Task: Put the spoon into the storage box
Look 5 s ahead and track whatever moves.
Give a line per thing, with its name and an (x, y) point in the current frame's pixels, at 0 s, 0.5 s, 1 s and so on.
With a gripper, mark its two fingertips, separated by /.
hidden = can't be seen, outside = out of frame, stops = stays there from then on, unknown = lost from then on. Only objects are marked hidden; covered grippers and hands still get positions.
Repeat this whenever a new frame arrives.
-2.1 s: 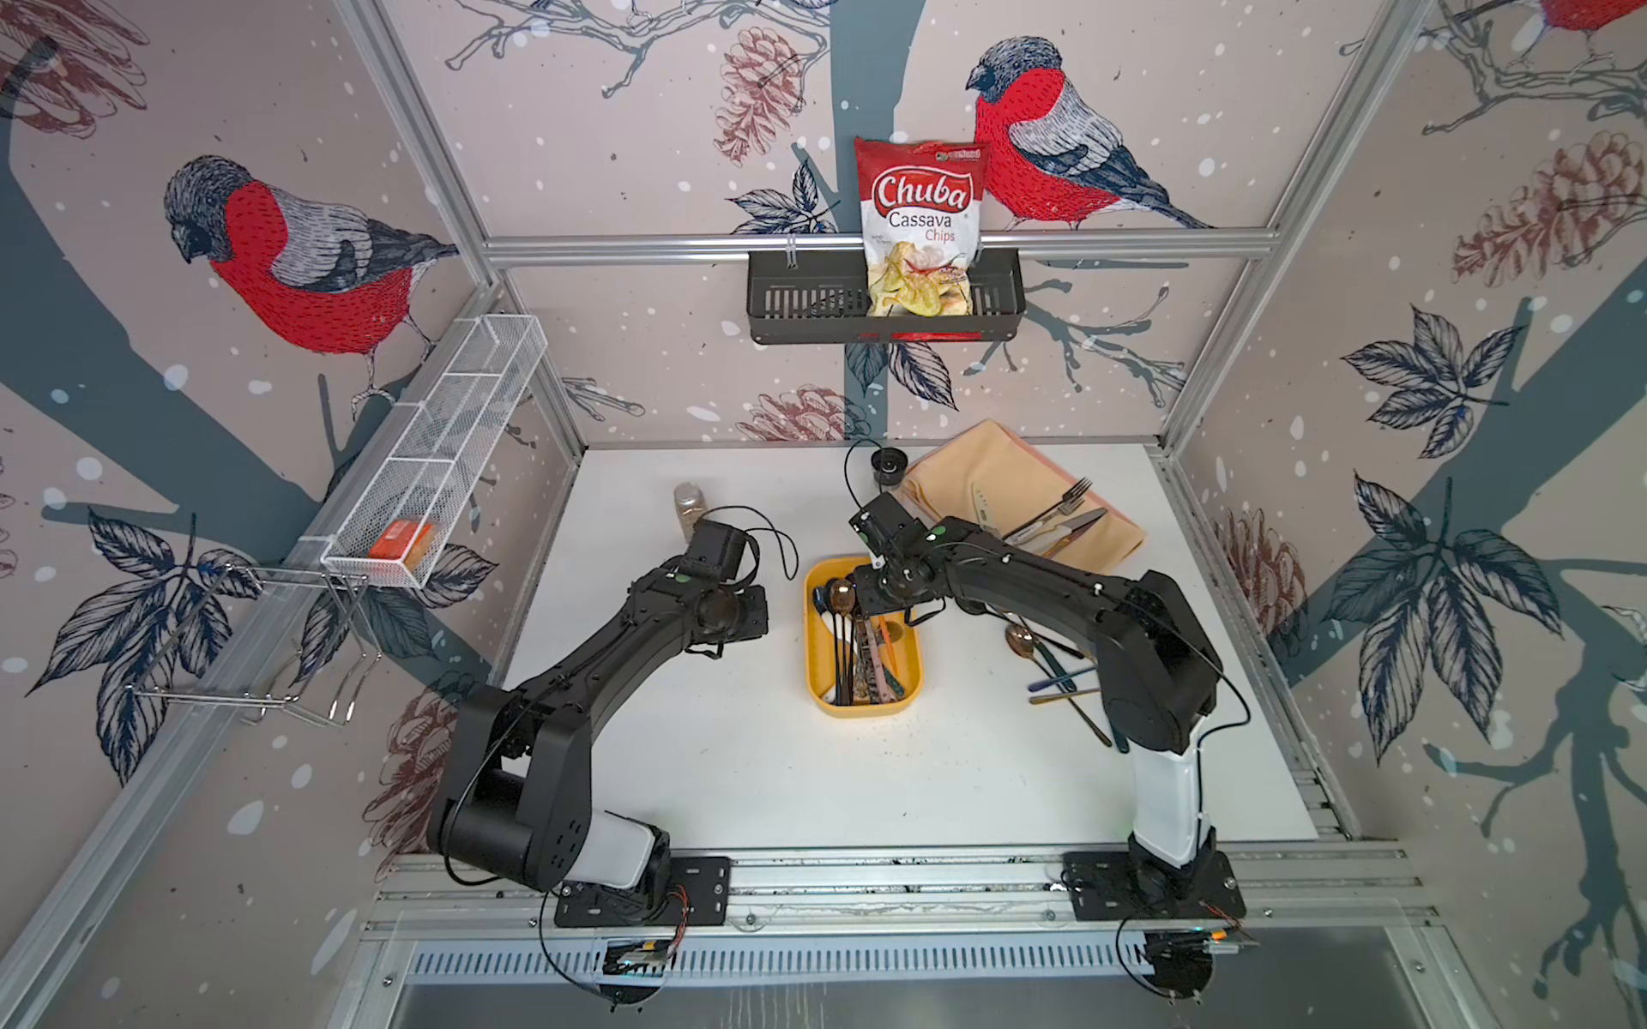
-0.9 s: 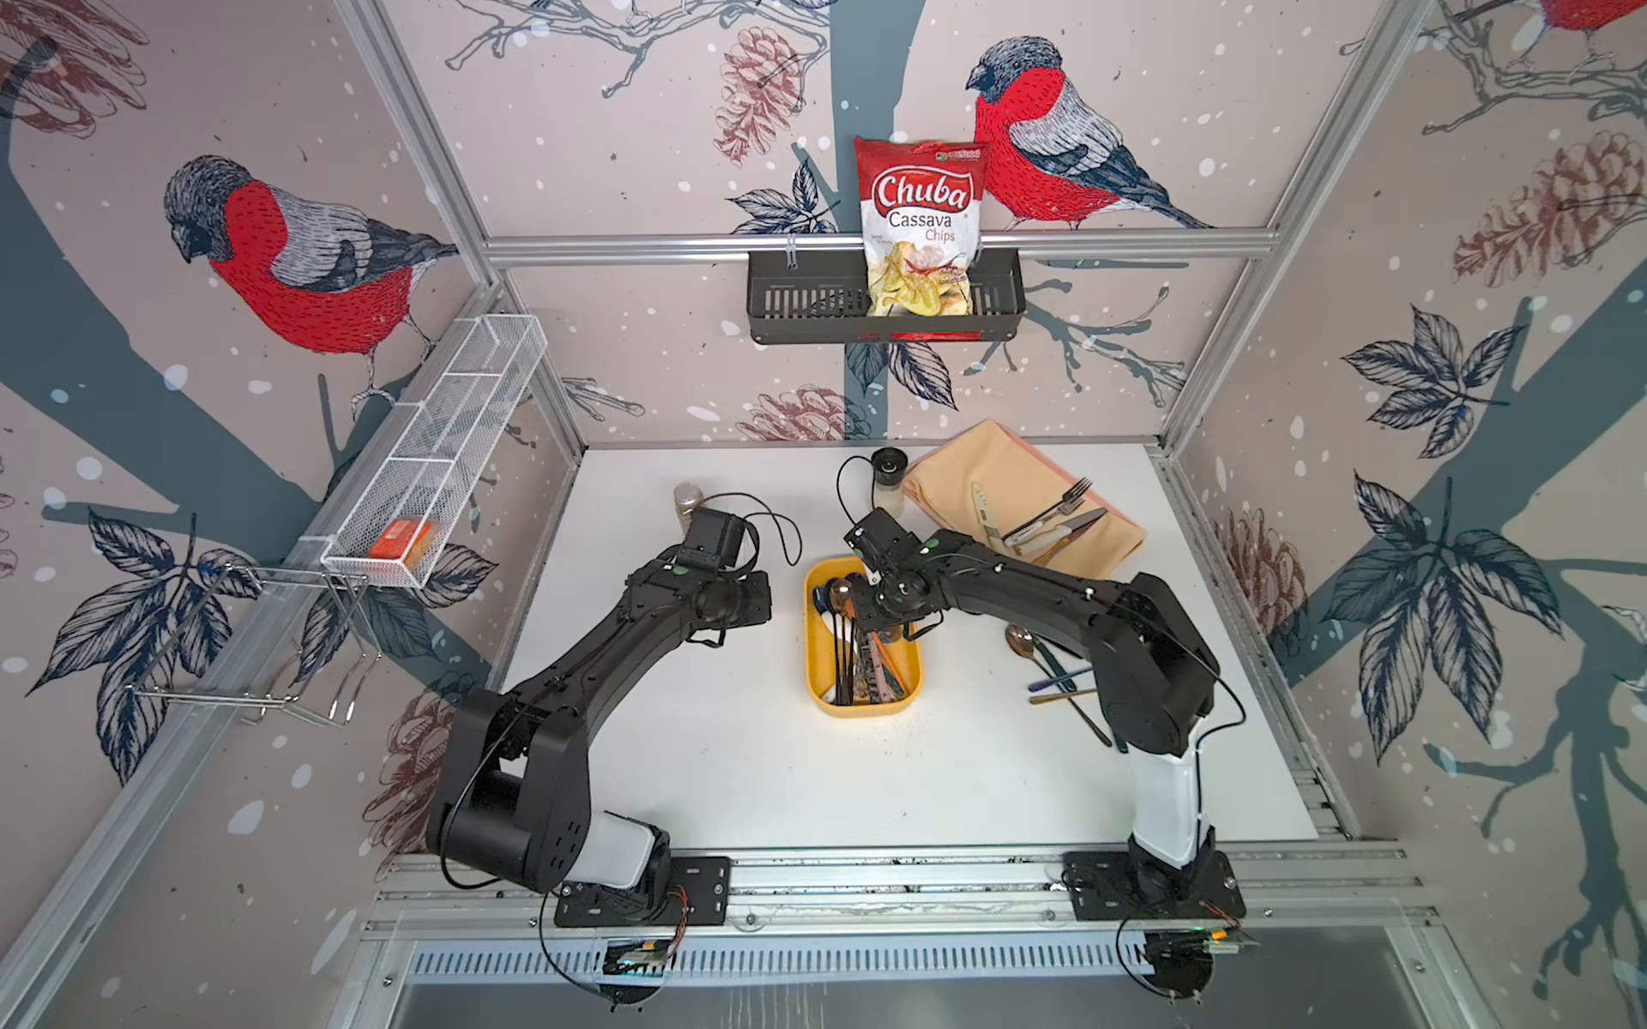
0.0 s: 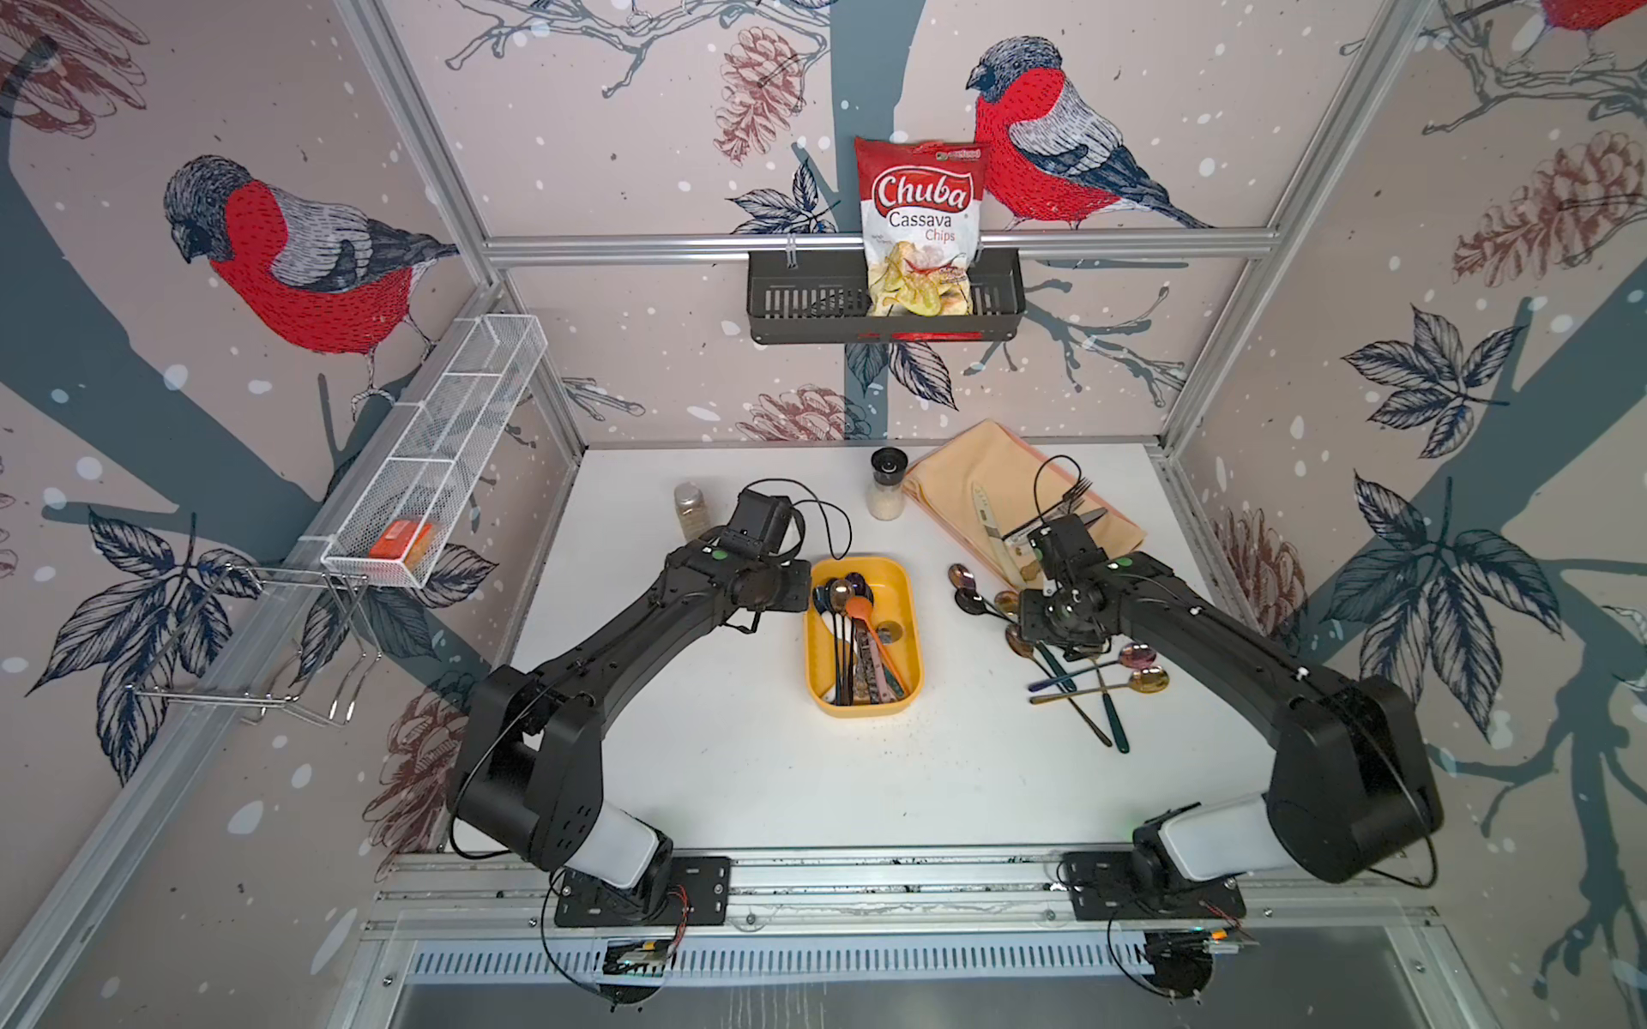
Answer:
gold spoon with teal handle: (1037, 641) (1037, 641) (1034, 642) (1030, 644) (1026, 644) (1022, 636) (1007, 623) (979, 610) (918, 600) (879, 620) (872, 636)
robot's left gripper: (787, 588)/(806, 589) (785, 590)/(804, 591) (782, 592)/(801, 593) (782, 592)/(801, 593) (782, 590)/(802, 591) (779, 594)/(799, 595) (769, 607)/(788, 607) (765, 608)/(784, 608) (754, 627)/(778, 624) stops
robot's right gripper: (1023, 627)/(1060, 630) (1040, 633)/(1071, 636) (1038, 646)/(1061, 646) (1033, 653)/(1048, 653) (1021, 654)/(1029, 653) (1024, 639)/(1031, 638) (1010, 629)/(1016, 628) (983, 618)/(989, 617) (916, 595)/(922, 594) (873, 620)/(878, 618) (868, 638)/(874, 636)

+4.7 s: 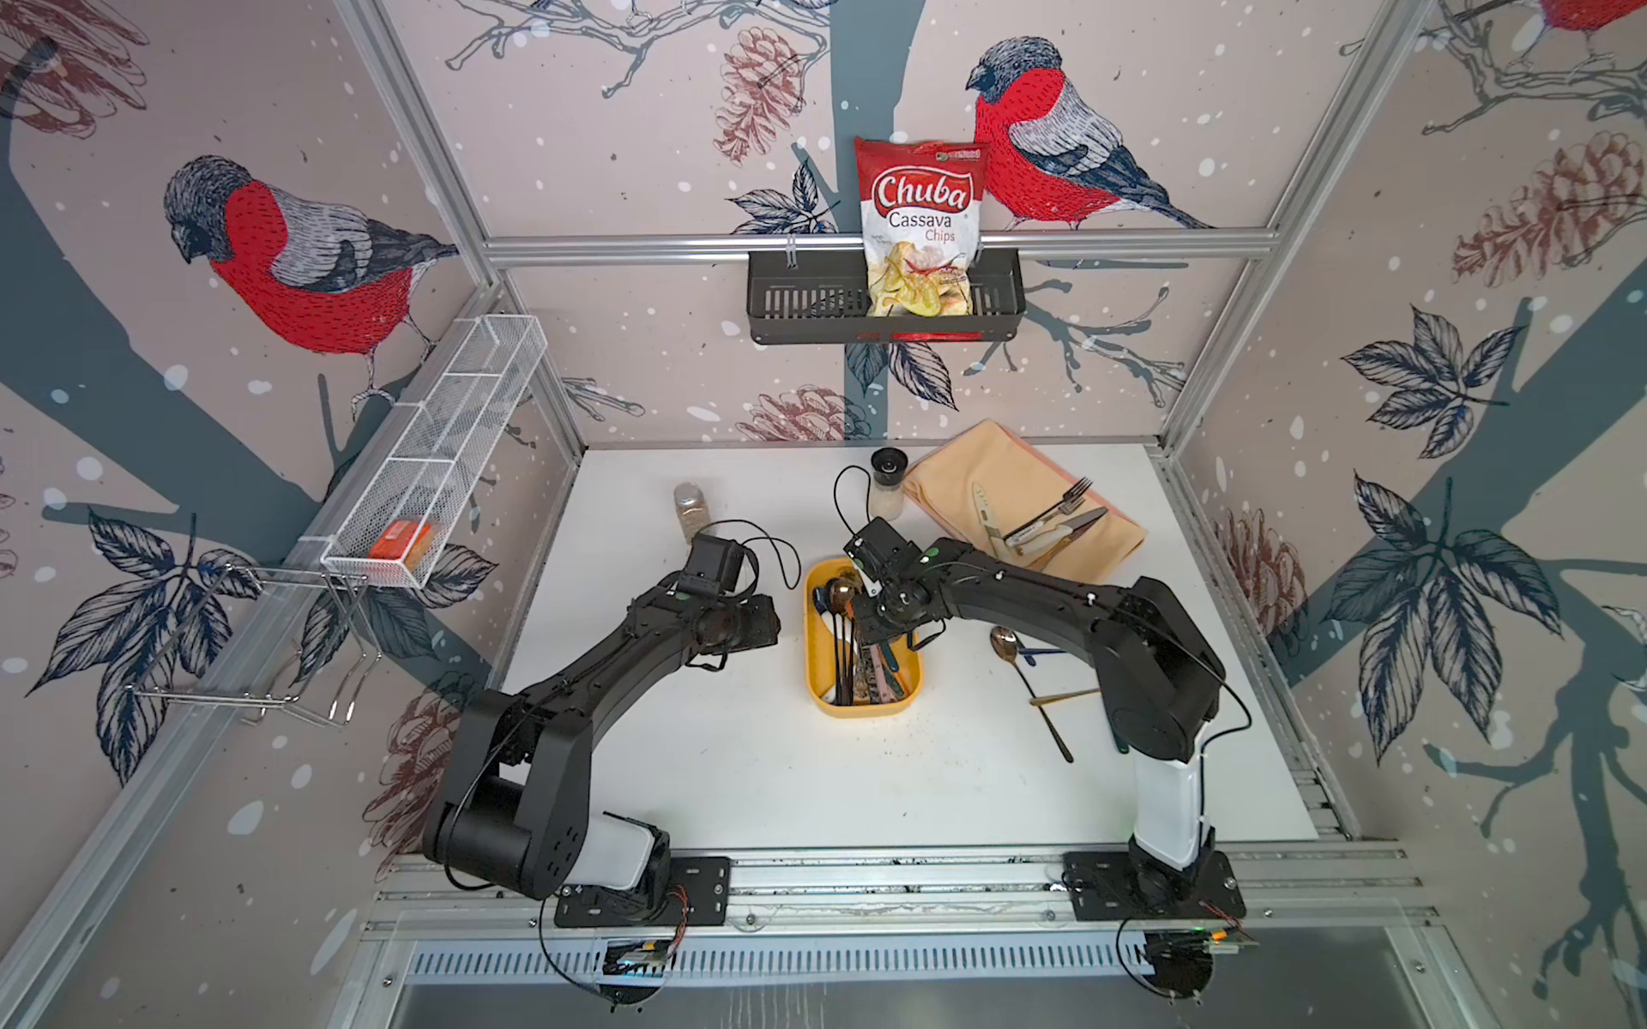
rose-gold spoon with dark handle: (998, 610) (998, 610) (998, 610) (998, 610) (998, 610) (998, 610) (998, 610) (993, 609) (980, 602) (965, 589) (943, 592)
black spoon: (1009, 620) (1009, 620) (1009, 620) (1009, 620) (1009, 620) (1009, 620) (1009, 620) (1006, 620) (993, 620) (968, 628) (968, 629)
robot's right gripper: (869, 625)/(874, 623) (868, 640)/(874, 638) (860, 638)/(882, 630) (919, 595)/(948, 586) (997, 597)/(1023, 590) (985, 593)/(1006, 588) (984, 599)/(999, 595) (978, 594)/(984, 592) (962, 584)/(964, 583) (948, 553)/(949, 552) (946, 512)/(948, 512)

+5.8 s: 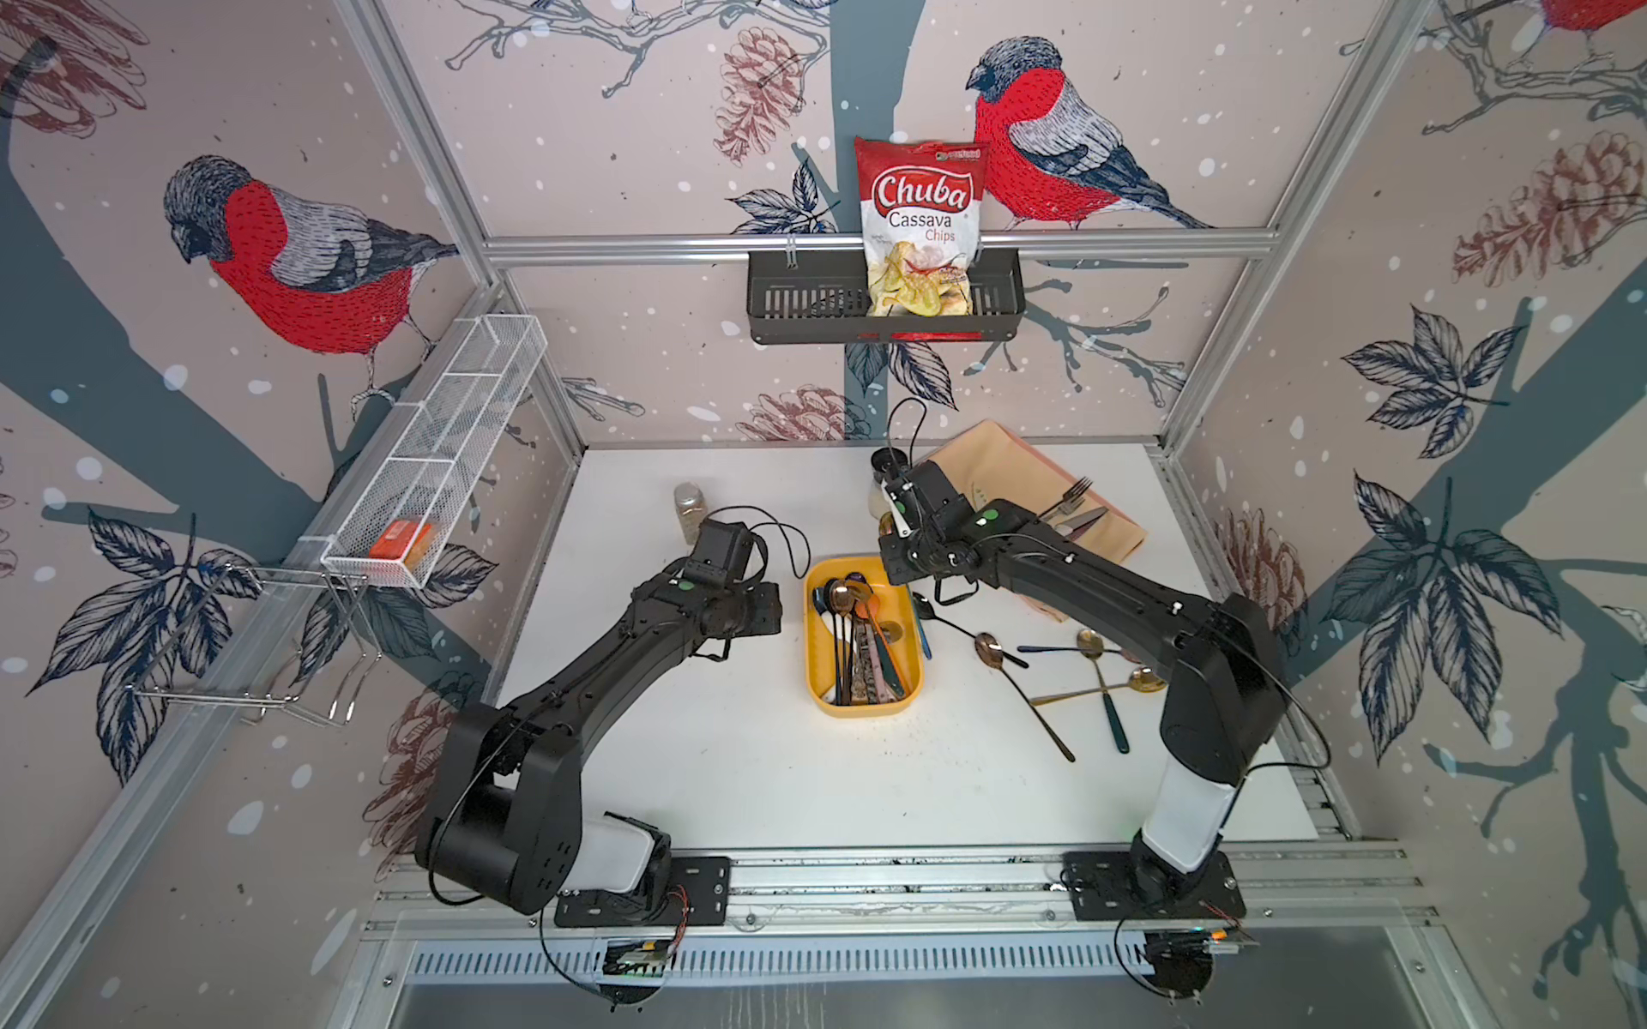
rose-gold spoon with dark handle: (908, 597) (898, 609) (888, 621) (878, 633) stops
robot's right gripper: (894, 554)/(896, 554) (878, 588)/(879, 588) (872, 607)/(874, 607) (863, 617)/(867, 616) (856, 608)/(878, 602) (894, 579)/(923, 567) (951, 595)/(980, 579) (950, 619)/(978, 601) (941, 625)/(966, 608) (942, 616)/(962, 603) (946, 606)/(957, 599)

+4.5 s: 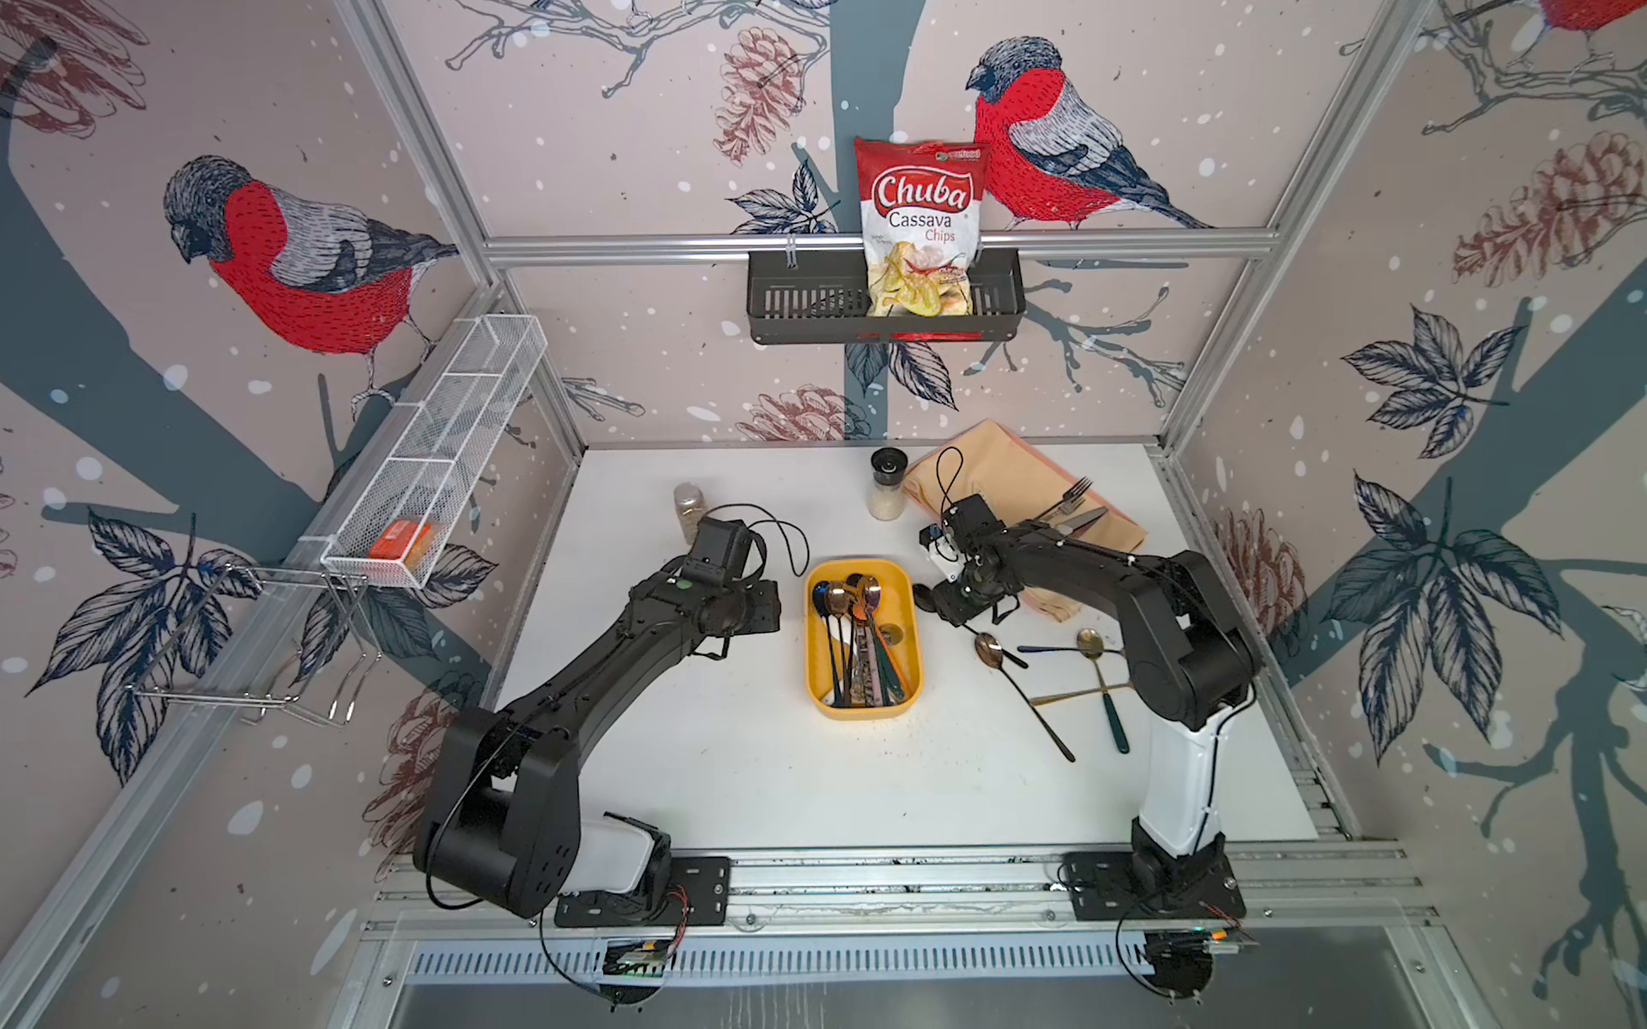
black spoon: (968, 628) (970, 620) (970, 620) (970, 620) (968, 617) (963, 592) (919, 596) (897, 618) (891, 635) stops
robot's right gripper: (942, 616)/(962, 603) (946, 606)/(957, 599) (947, 610)/(960, 603) (951, 609)/(955, 607) (951, 599)/(952, 598) (953, 559)/(954, 559) (896, 561)/(898, 560) (883, 586)/(884, 586) (882, 611)/(884, 610) (874, 611)/(894, 609) (912, 592)/(935, 585)

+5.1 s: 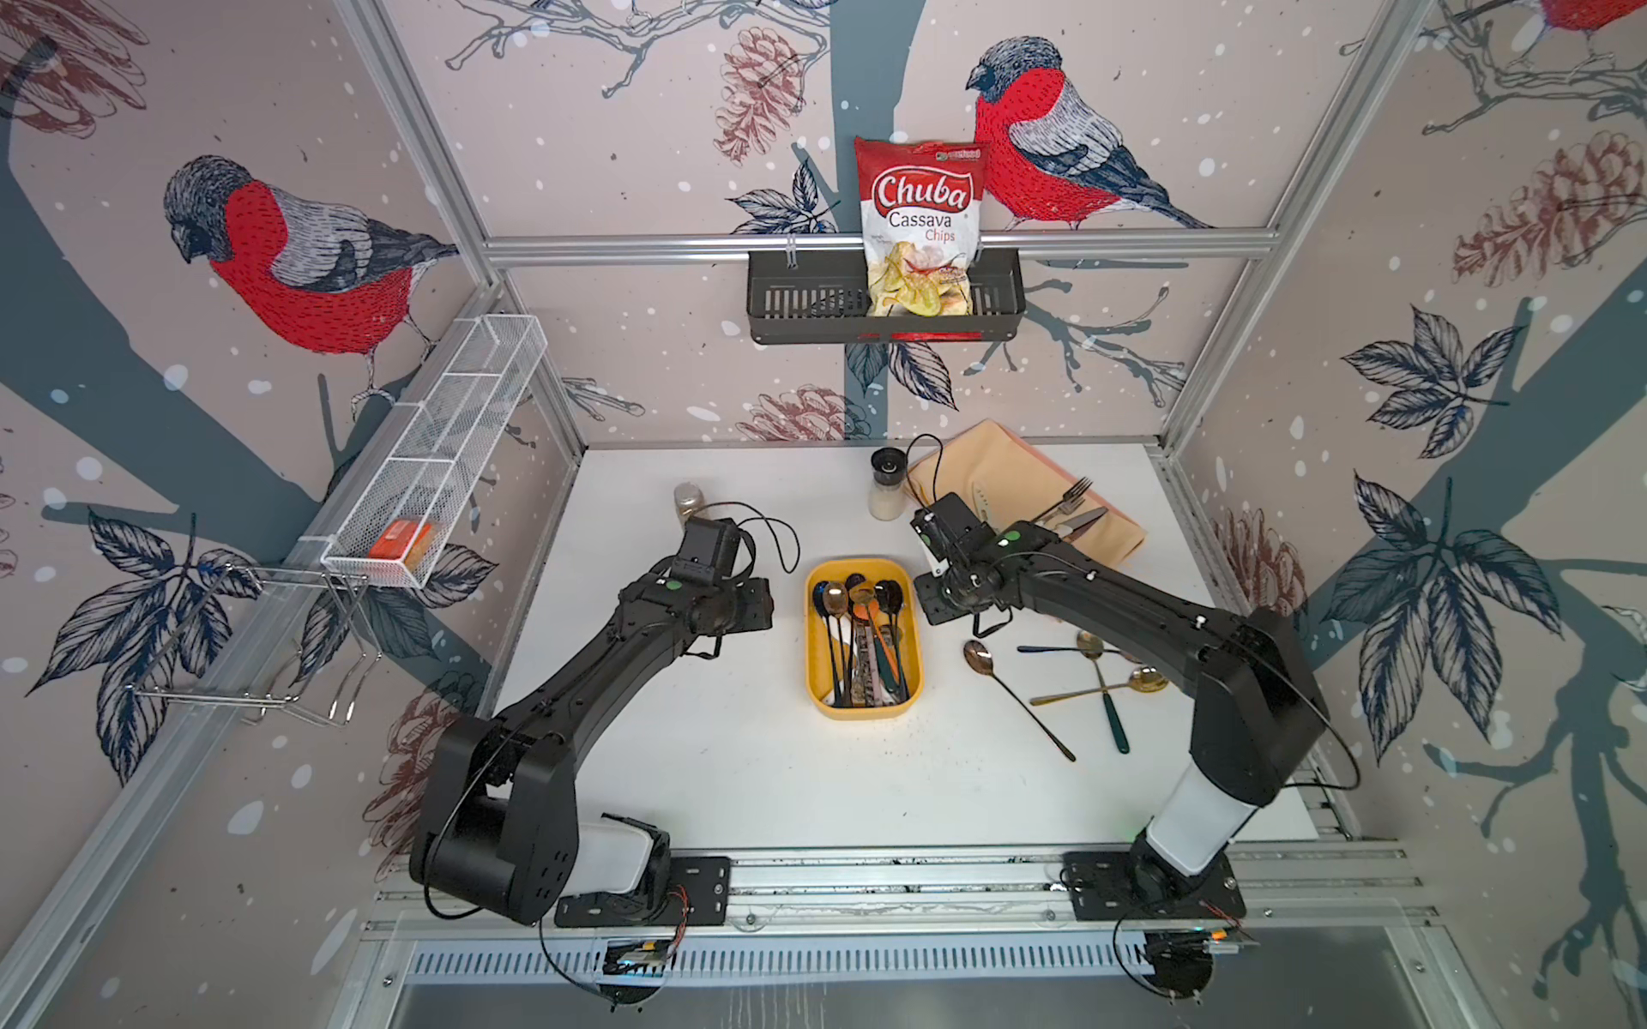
long copper spoon: (1019, 700) (1019, 700) (1019, 700) (1019, 700) (1015, 700) (1006, 700) (1005, 698) (999, 698) (982, 693) (957, 643) (901, 615)
robot's right gripper: (927, 603)/(951, 595) (977, 657)/(1006, 649) (979, 677)/(1006, 670) (982, 681)/(1005, 677) (978, 679)/(993, 676) (966, 670)/(983, 669) (973, 681)/(997, 678) (982, 687)/(995, 685) (977, 687)/(979, 686) (948, 622)/(949, 622) (889, 594)/(890, 594)

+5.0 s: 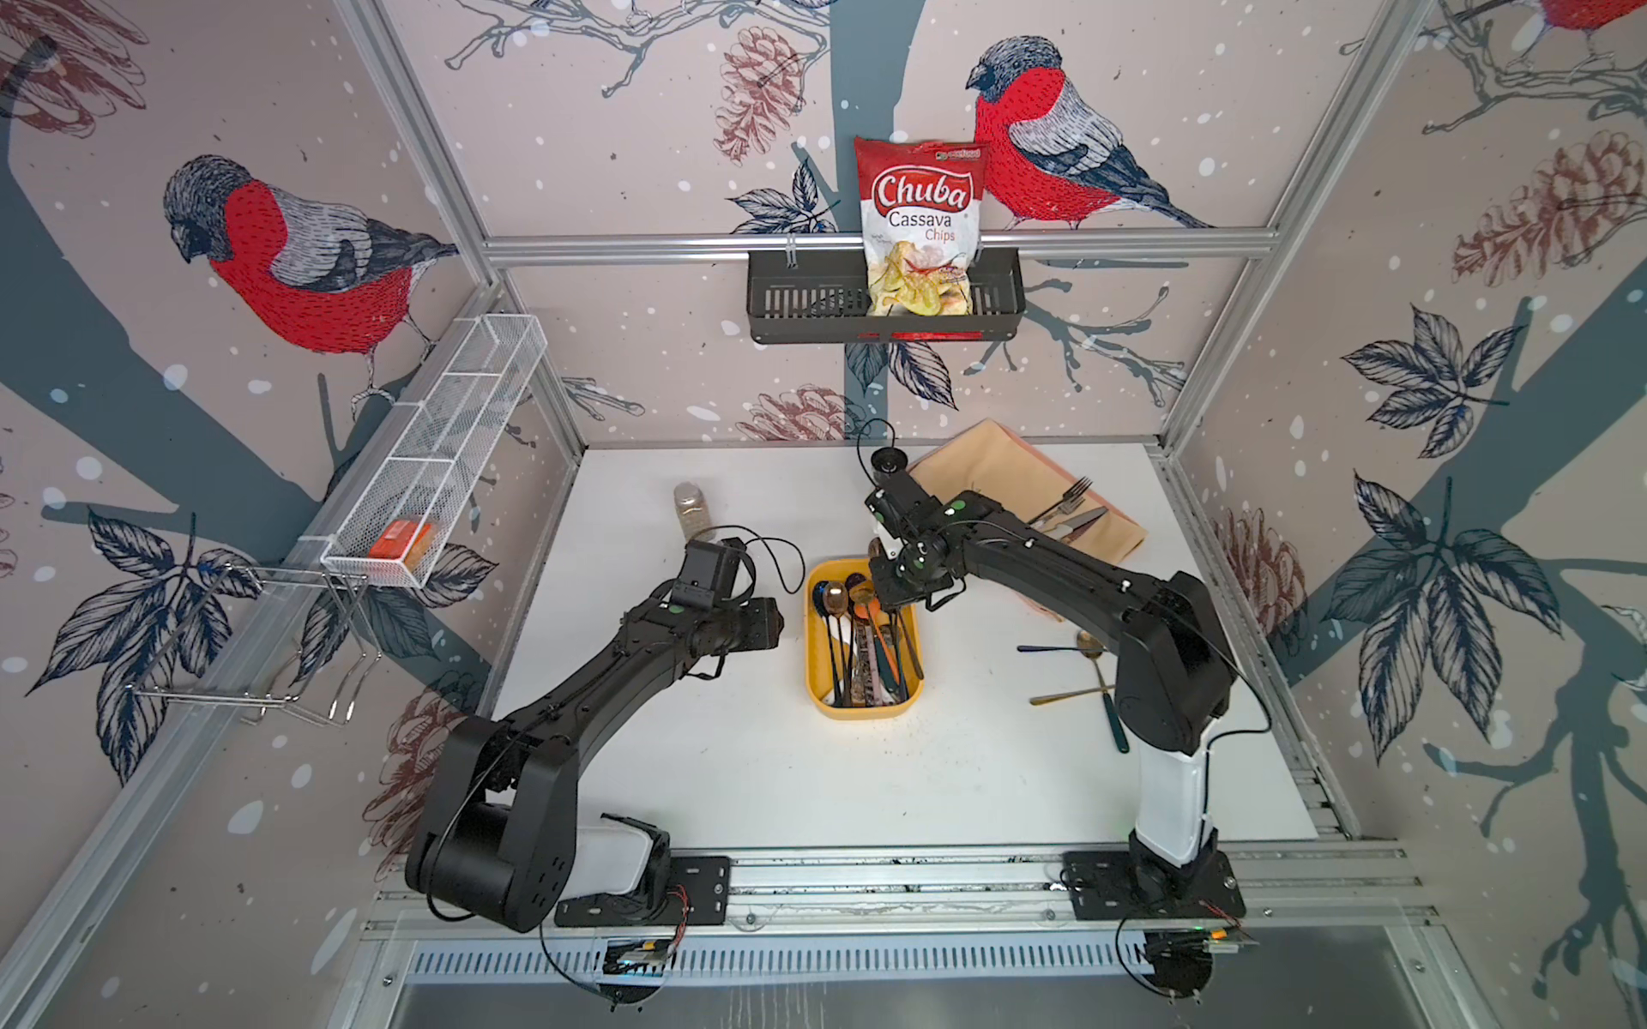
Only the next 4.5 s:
robot's left gripper: (748, 626)/(781, 623) (752, 627)/(784, 624) (755, 625)/(787, 621) (761, 613)/(794, 612) (776, 588)/(810, 590) (784, 584)/(818, 588) (786, 587)/(820, 591) (786, 588)/(820, 592) (783, 591)/(818, 595) (777, 599)/(811, 603)
robot's right gripper: (889, 594)/(890, 594) (876, 615)/(877, 615) (874, 628)/(880, 627) (880, 613)/(902, 609) (993, 595)/(1019, 599) (1104, 623)/(1128, 640) (1117, 641)/(1137, 662) (1112, 642)/(1130, 665) (1109, 641)/(1126, 663) (1112, 654)/(1129, 669)

